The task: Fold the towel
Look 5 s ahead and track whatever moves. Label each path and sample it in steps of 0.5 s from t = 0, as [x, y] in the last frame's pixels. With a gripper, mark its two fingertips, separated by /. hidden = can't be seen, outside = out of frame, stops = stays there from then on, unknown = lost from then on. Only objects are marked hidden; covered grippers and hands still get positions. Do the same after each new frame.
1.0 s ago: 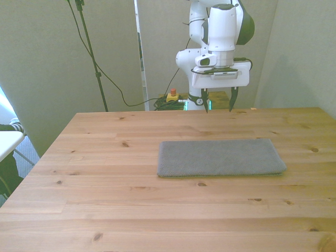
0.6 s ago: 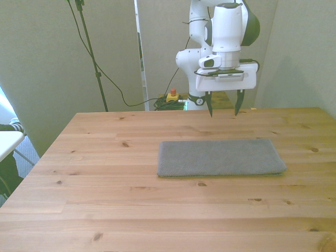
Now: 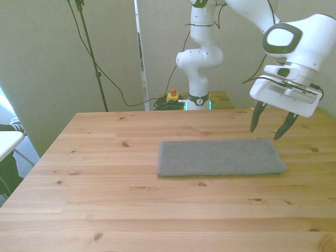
gray towel: [219, 157] [219, 157] [219, 157] [219, 157] [219, 157] [219, 157] [219, 157] [217, 157] [208, 155] [201, 155] [193, 154]
gripper: [255, 129]/[276, 136] [271, 137]/[289, 146] [272, 143]/[289, 153] [267, 146]/[285, 156] [265, 148]/[283, 157] [265, 152]/[278, 158] [267, 155]/[273, 158] [262, 145]/[262, 145] [241, 131]/[241, 131] [210, 131]/[210, 131] [191, 124]/[191, 124]

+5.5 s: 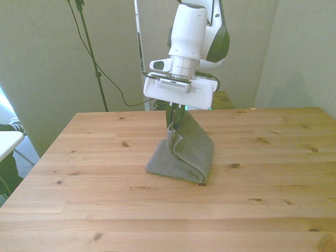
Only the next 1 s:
gray towel: [185, 153] [178, 158] [177, 159]
gripper: [171, 133]/[171, 133] [157, 135]/[159, 135] [165, 116]/[179, 118]

